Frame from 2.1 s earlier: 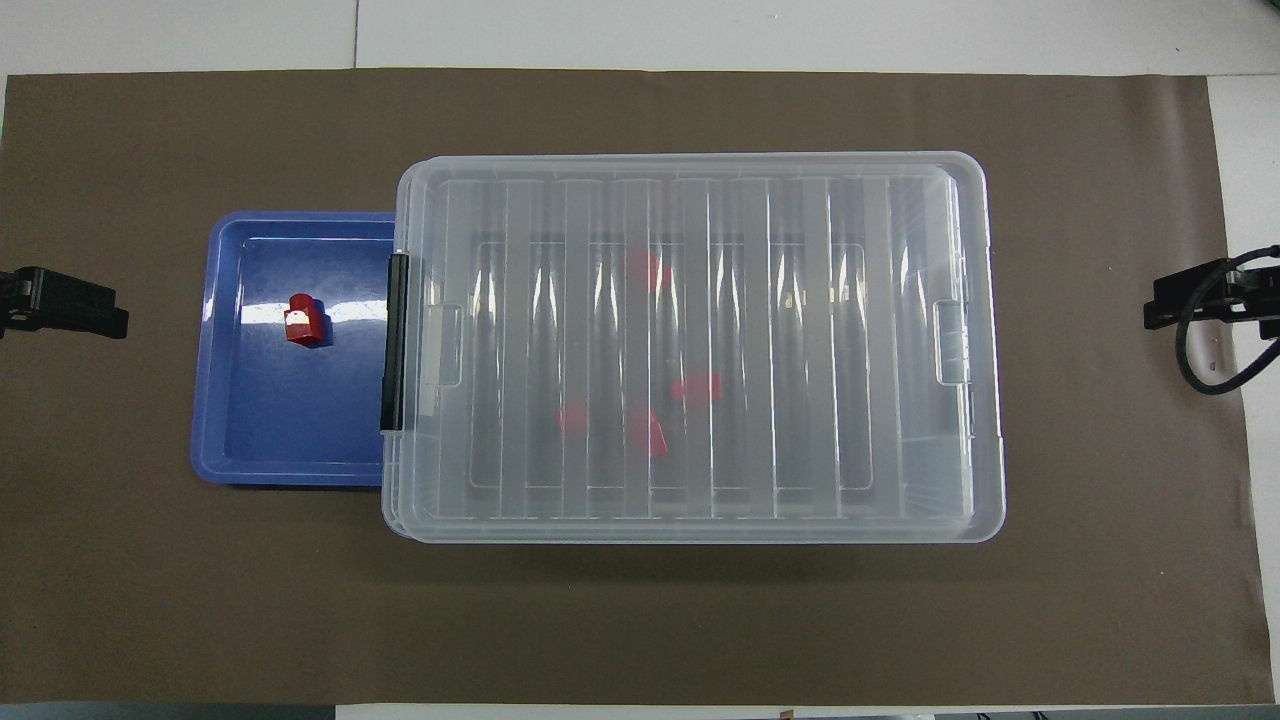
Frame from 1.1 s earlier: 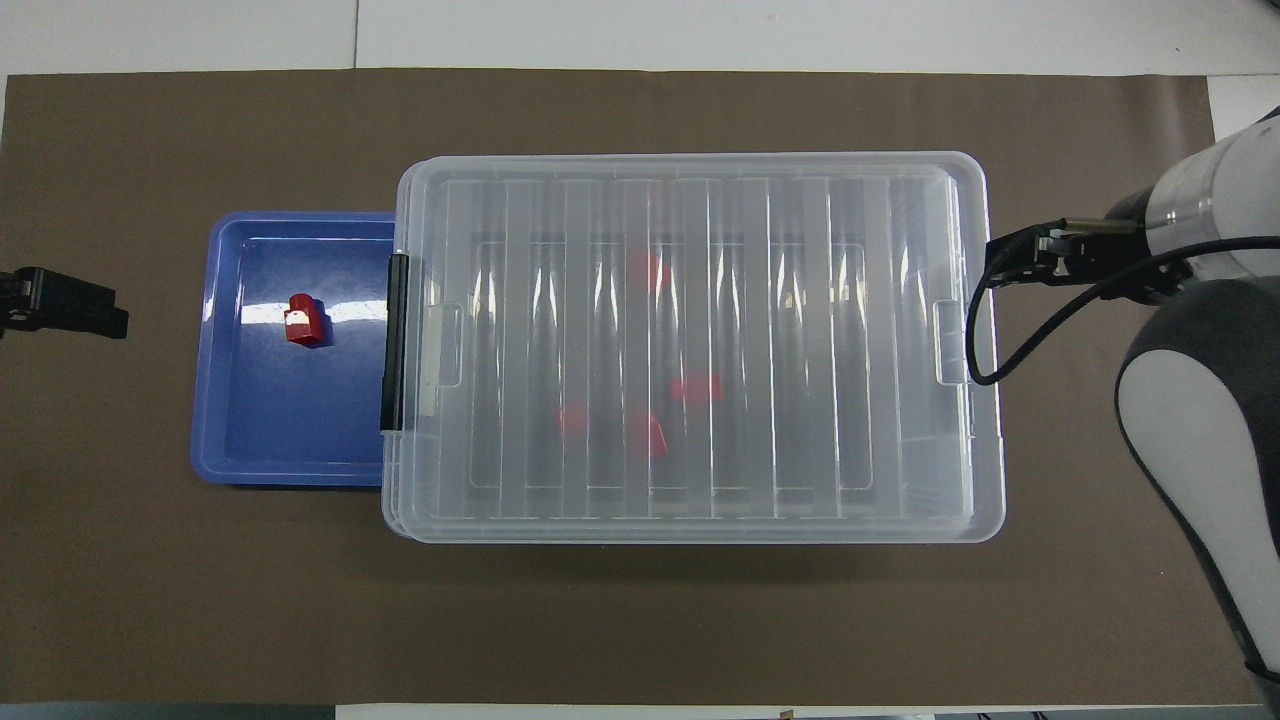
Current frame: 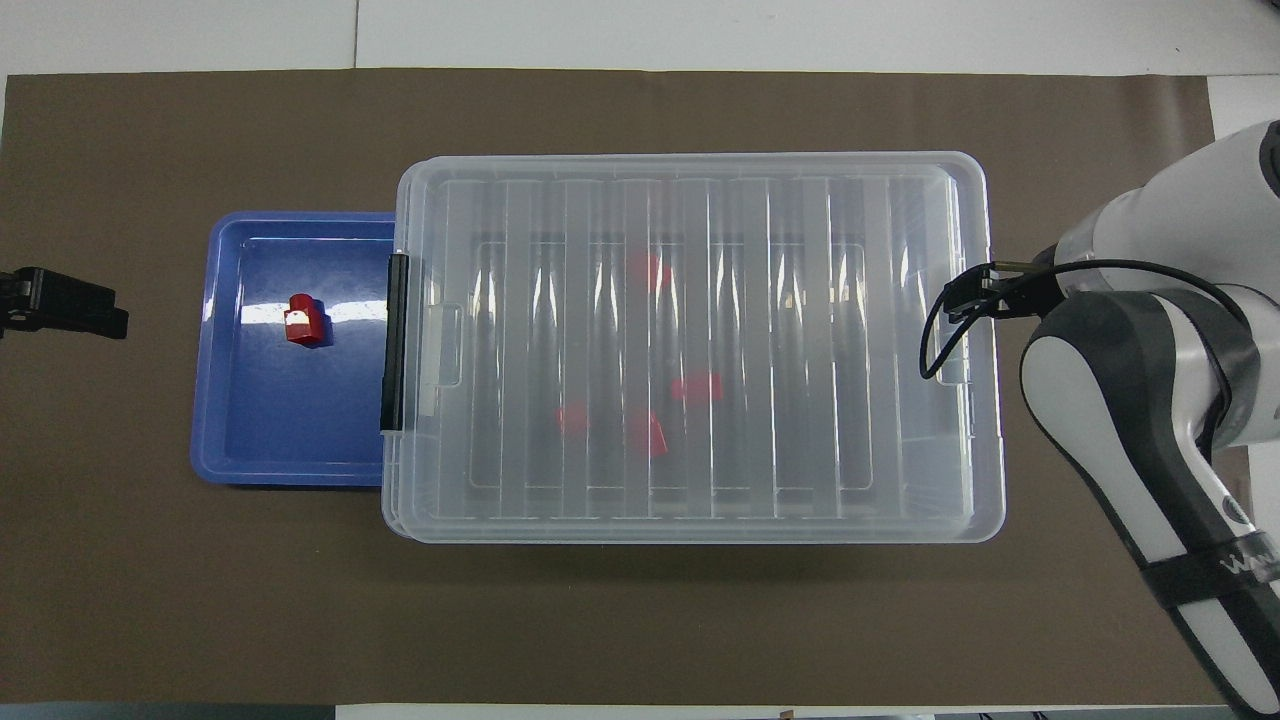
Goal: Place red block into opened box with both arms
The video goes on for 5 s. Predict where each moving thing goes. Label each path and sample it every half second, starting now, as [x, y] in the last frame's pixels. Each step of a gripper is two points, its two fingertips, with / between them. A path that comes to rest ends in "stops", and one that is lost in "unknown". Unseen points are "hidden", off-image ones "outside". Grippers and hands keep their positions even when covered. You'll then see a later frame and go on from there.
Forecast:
clear plastic lid: [694, 348] [734, 348] [797, 351] [852, 353] [905, 354] [918, 354] stops
robot's left gripper: [105, 320]/outside [105, 320]/outside [105, 321]/outside [105, 322]/outside [128, 304]/[16, 306] [218, 312]/[127, 315] [281, 296]/[203, 305] [318, 303]/[246, 311] [331, 312]/[262, 319] [332, 320]/[265, 328] [309, 318]/[284, 321]
robot's right gripper: [1042, 320]/[957, 312] [1082, 322]/[997, 316] [1165, 321]/[1080, 321] [1235, 325]/[1149, 329] [1271, 328]/[1184, 332] outside/[1198, 336] outside/[1192, 308] [1256, 325]/[1148, 325] outside/[1175, 333] stops

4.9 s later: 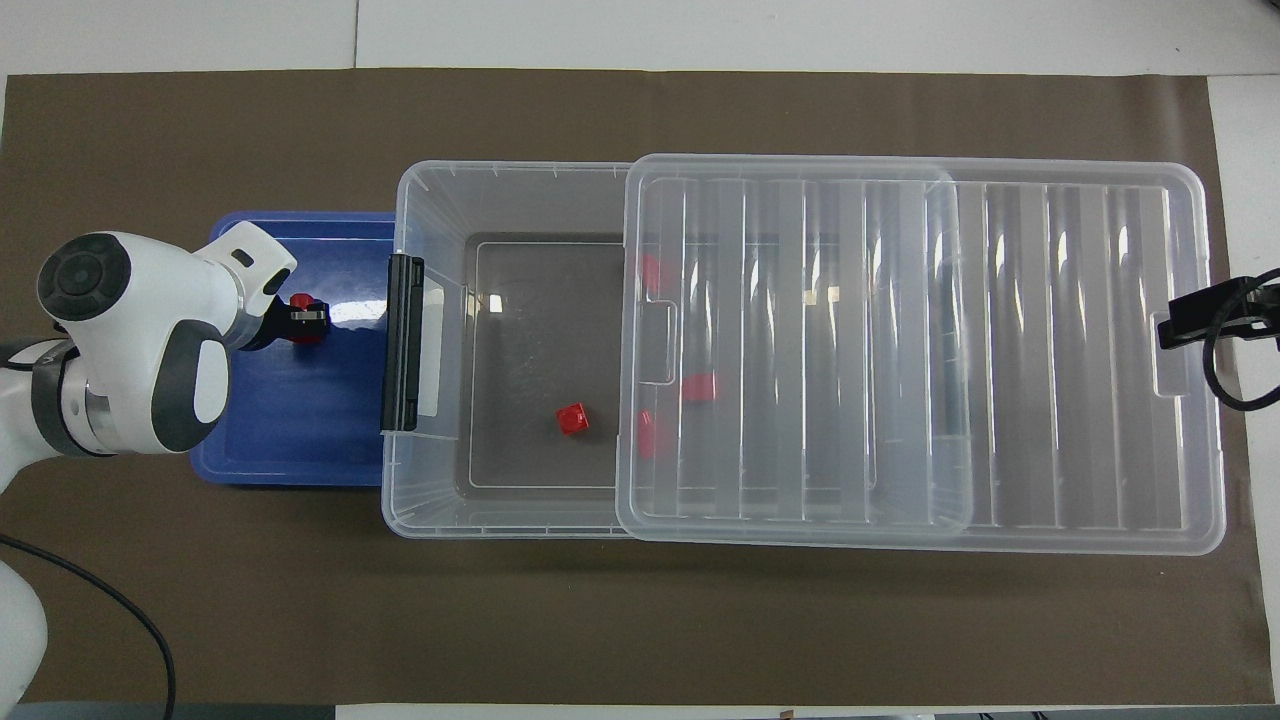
red block: [304, 320] [273, 302] [257, 296] [446, 335] [505, 332] [527, 335] [534, 334] hidden [526, 318] stops
robot's left gripper: [312, 322]/[287, 325] [282, 308]/[254, 311] [286, 309]/[253, 309] [455, 337]/[422, 336] [513, 323]/[484, 322] [527, 332]/[501, 330] [539, 327]/[512, 325] [557, 315]/[485, 313] [524, 325]/[440, 322] [410, 319]/[317, 324] [272, 287]/[170, 295]
robot's right gripper: outside/[1172, 335] outside/[1172, 335] outside/[1172, 335] outside/[1172, 335] outside/[1172, 335] outside/[1171, 335] outside/[1171, 335] outside/[1171, 335] outside/[1172, 335] outside/[1231, 330] [1275, 354]/[1272, 354]

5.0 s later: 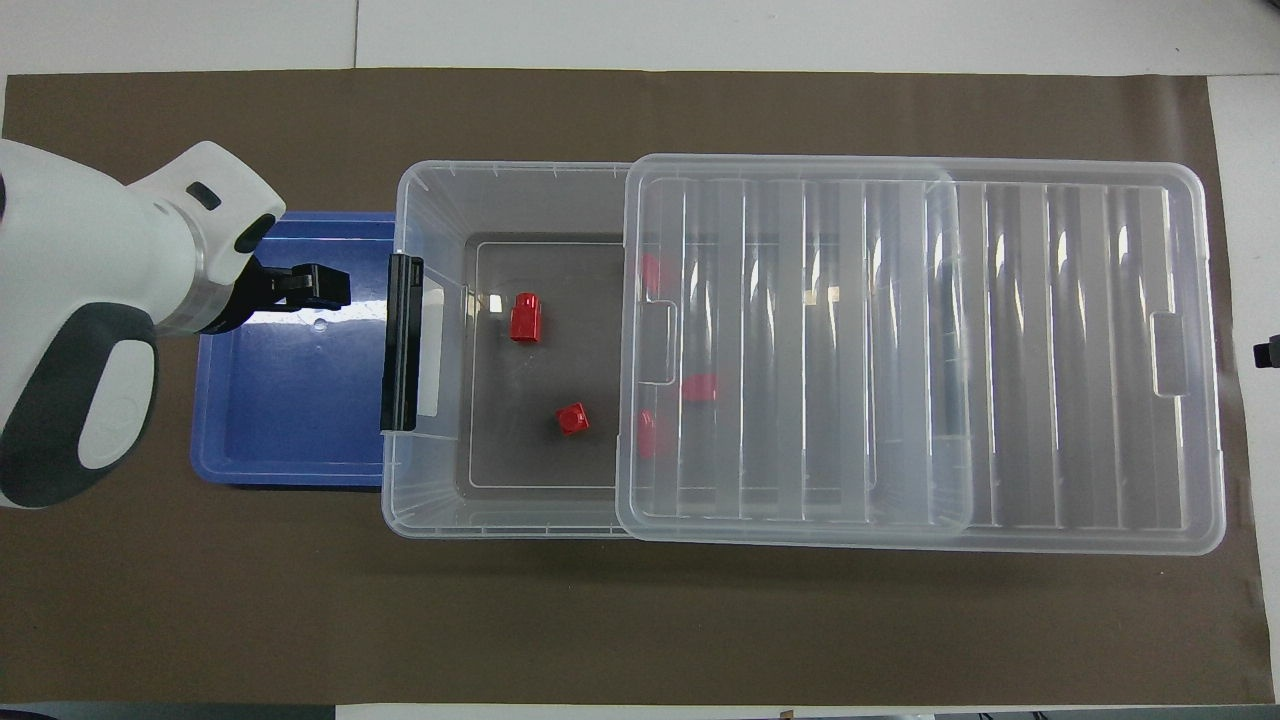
clear plastic lid: [920, 354] [920, 354] [919, 354] [905, 352] [863, 348] [832, 346] [772, 346] [723, 346] [713, 346] [694, 348] [690, 348]
robot's left gripper: [273, 287]/[172, 295] [221, 288]/[113, 293] [224, 289]/[116, 294] [222, 290]/[114, 292] [186, 284]/[74, 289] [118, 289]/[2, 295] [108, 317]/outside [104, 322]/outside [104, 323]/outside [103, 323]/outside [86, 327]/outside
robot's right gripper: [1276, 354]/[1271, 354] [1248, 347]/[1247, 347] [1220, 350]/[1219, 350] [1191, 345]/[1191, 345] [1152, 338]/[1151, 338] [1099, 332]/[1099, 332] [1052, 333]/[1051, 333] [1018, 334]/[1017, 334] [1006, 335]/[1005, 335] [992, 337]/[991, 337] [1006, 341]/[1005, 341]

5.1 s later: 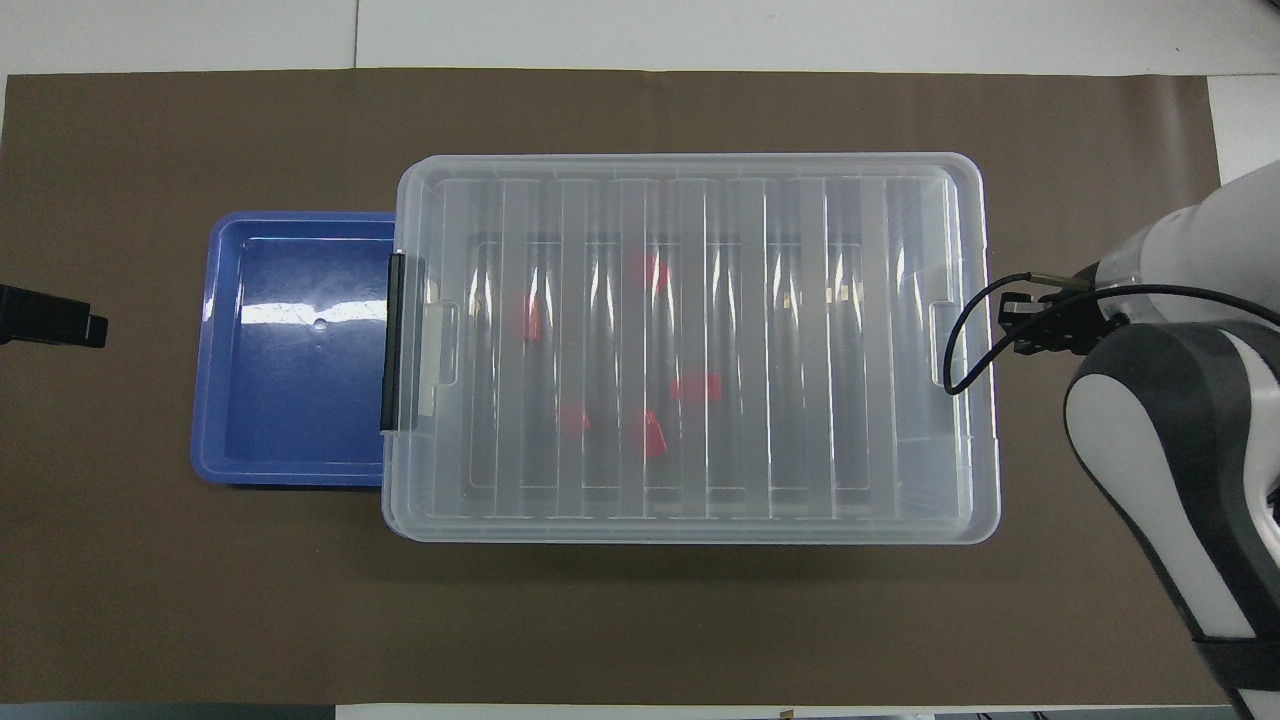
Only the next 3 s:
robot's left gripper: [84, 328]/outside [68, 332]/outside [62, 335]/outside [74, 330]/outside [120, 287]/[9, 283] [120, 288]/[8, 284] [123, 297]/[12, 293]
robot's right gripper: [1016, 341]/[1015, 341] [1193, 349]/[1187, 348] [1273, 352]/[1182, 341] [1277, 344]/[1166, 332] [1278, 345]/[1167, 333] [1272, 347]/[1162, 336] [1265, 348]/[1155, 337]

